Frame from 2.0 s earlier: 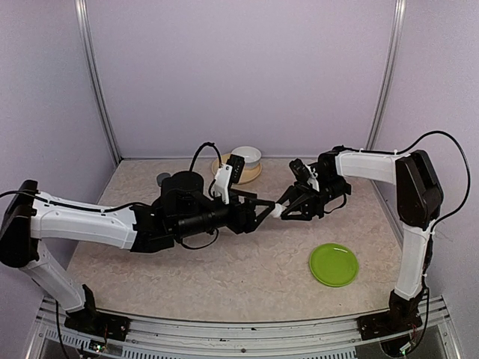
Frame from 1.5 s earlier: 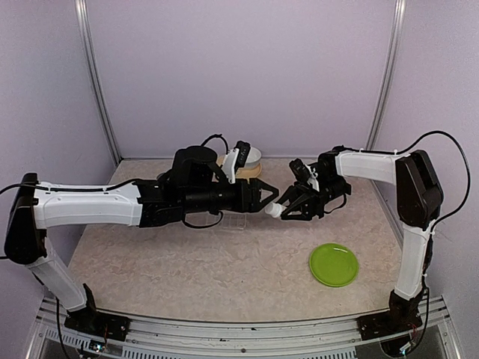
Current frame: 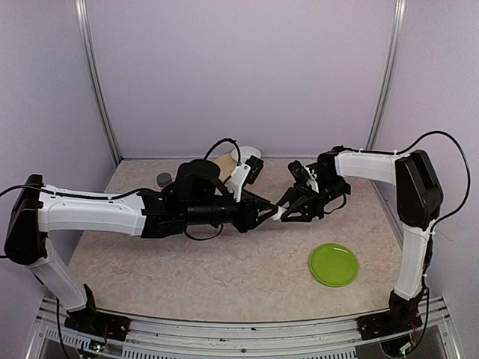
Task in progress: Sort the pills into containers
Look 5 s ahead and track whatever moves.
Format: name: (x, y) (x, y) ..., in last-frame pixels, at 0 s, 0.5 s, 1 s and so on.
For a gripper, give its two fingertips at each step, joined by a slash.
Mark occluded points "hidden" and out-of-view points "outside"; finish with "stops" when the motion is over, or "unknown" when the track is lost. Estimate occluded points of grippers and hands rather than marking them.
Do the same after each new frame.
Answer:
small white pill bottle: (277, 212) (277, 212) (278, 212) (278, 211) (276, 209) (271, 213) (265, 217) (267, 203) (267, 193) (267, 184) (264, 185)
robot's left gripper: (270, 206)/(277, 211) (265, 201)/(275, 217) (253, 184)/(264, 199) (250, 184)/(262, 199) (246, 184)/(258, 198) (242, 188)/(254, 202) (234, 184)/(246, 197) (223, 177)/(240, 188) (229, 170)/(253, 175) (243, 174)/(264, 177) (251, 175)/(270, 179)
robot's right gripper: (282, 217)/(275, 212) (282, 216)/(275, 211) (283, 216)/(275, 211) (284, 218)/(277, 212) (282, 212)/(274, 207) (277, 218)/(270, 214) (268, 220)/(265, 214) (270, 208)/(270, 199) (267, 200)/(271, 189) (260, 190)/(268, 180) (256, 191)/(265, 182)

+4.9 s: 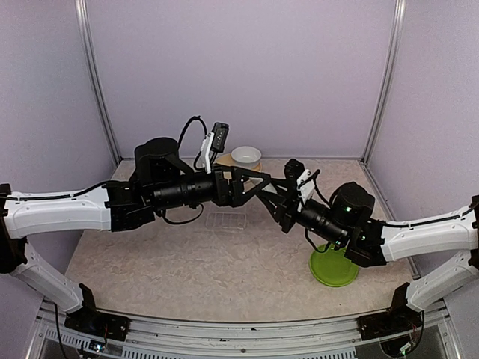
small white pill bottle: (265, 185) (260, 183) (249, 185) (254, 185) (259, 184) (254, 184) (246, 186) (247, 189) (254, 191) stops
robot's left gripper: (251, 175)/(270, 179) (252, 176)/(271, 181) (250, 174)/(270, 180) (247, 169)/(267, 175) (243, 165)/(261, 167) (247, 173)/(265, 175) (245, 171)/(263, 173) (238, 171)/(258, 172) (233, 179)/(253, 177) (238, 182)/(252, 179) (244, 181)/(250, 180)
robot's right gripper: (257, 191)/(265, 182) (252, 190)/(260, 181) (240, 193)/(248, 184) (240, 196)/(248, 186) (252, 190)/(261, 180) (249, 189)/(258, 180) (237, 194)/(245, 184) (237, 202)/(245, 192) (246, 198)/(254, 187) stops

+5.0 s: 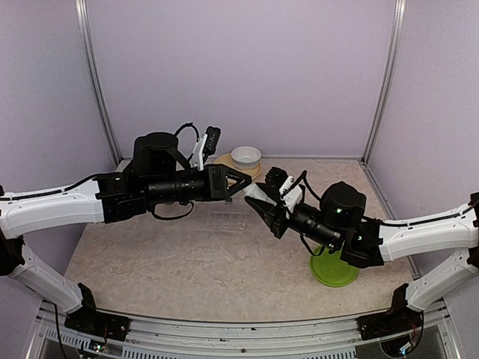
small white pill bottle: (254, 191) (255, 191) (257, 192) (259, 192) (259, 195) (258, 197) (258, 198) (258, 198) (243, 195) (195, 197) hidden
robot's left gripper: (244, 181)/(250, 180) (247, 179)/(251, 180) (250, 182)/(251, 187) (248, 183)/(252, 195) (247, 185)/(254, 194) (252, 184)/(258, 192) (253, 187)/(257, 191) (253, 186)/(256, 190) (236, 180)/(242, 183) (191, 184)/(198, 186) (162, 198)/(170, 198)
robot's right gripper: (246, 199)/(255, 188) (247, 197)/(255, 187) (253, 202)/(257, 193) (256, 202)/(260, 193) (256, 202)/(261, 193) (253, 206)/(257, 197) (253, 205)/(258, 196) (249, 209)/(258, 193) (246, 218)/(264, 191) (260, 217)/(282, 192) (264, 221)/(285, 195)

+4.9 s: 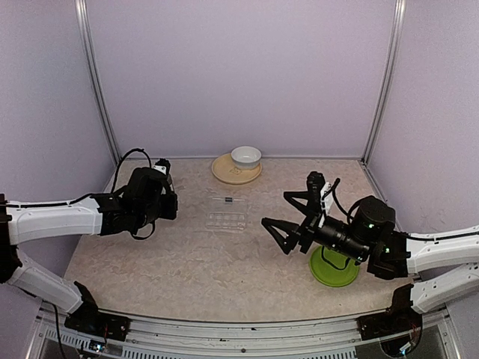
robot's left gripper: (166, 196)/(174, 197) (148, 201)/(156, 200) (150, 207)/(158, 206) (147, 206)/(162, 204) (161, 200)/(180, 198) (194, 197)/(210, 195) (206, 203)/(221, 201) (209, 205)/(223, 203) (211, 214)/(224, 211) (217, 220)/(229, 218) (226, 228)/(238, 227)
robot's right gripper: (263, 221)/(284, 195) (269, 225)/(290, 199) (271, 226)/(292, 201) (268, 229)/(289, 204) (254, 212)/(282, 195) (242, 226)/(269, 209) (241, 243)/(264, 225) (244, 236)/(266, 220) (248, 231)/(271, 217) (253, 226)/(276, 213) (258, 222)/(282, 210)

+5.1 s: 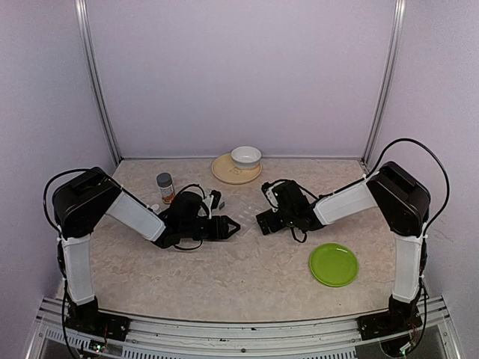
orange pill bottle with grey cap: (166, 188) (166, 188) (166, 188) hidden (166, 188) (166, 188) (166, 188) (167, 188) (173, 184) (204, 186) (230, 198)
robot's left gripper: (227, 229)/(239, 228) (229, 233)/(242, 232) (209, 214)/(230, 213) (170, 172)/(197, 170) (151, 166)/(178, 162) (151, 174)/(175, 171) (155, 178)/(173, 176) (158, 178)/(172, 176) (163, 170)/(177, 168) (191, 167)/(205, 168) (222, 175)/(233, 179)
robot's right gripper: (259, 222)/(282, 210) (261, 220)/(284, 209) (277, 214)/(303, 204) (285, 215)/(310, 206) (273, 223)/(291, 209) (264, 236)/(279, 219) (262, 238)/(278, 220) (262, 238)/(277, 220) (261, 241)/(275, 223) (259, 247)/(267, 224) (263, 246)/(263, 220)

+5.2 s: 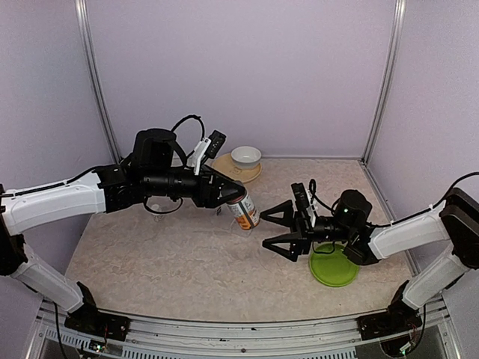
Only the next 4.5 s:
orange pill bottle with grey cap: (242, 208) (249, 210) (257, 212) (265, 214) (268, 210) (269, 208) (272, 202) (275, 195) (277, 193) (275, 200)
robot's left gripper: (234, 184)/(243, 191) (242, 191)/(249, 200) (249, 185)/(253, 199) (253, 193)/(258, 207) (254, 188)/(259, 202) (254, 186)/(259, 200) (254, 184)/(260, 196) (251, 181)/(261, 180) (245, 169)/(264, 173) (264, 174)/(281, 182)
robot's right gripper: (264, 244)/(261, 217) (266, 240)/(265, 212) (263, 245)/(256, 217) (270, 234)/(258, 207) (269, 228)/(260, 204) (267, 226)/(261, 212) (267, 224)/(261, 210) (263, 213)/(268, 197) (271, 208)/(277, 193) (267, 213)/(274, 197)

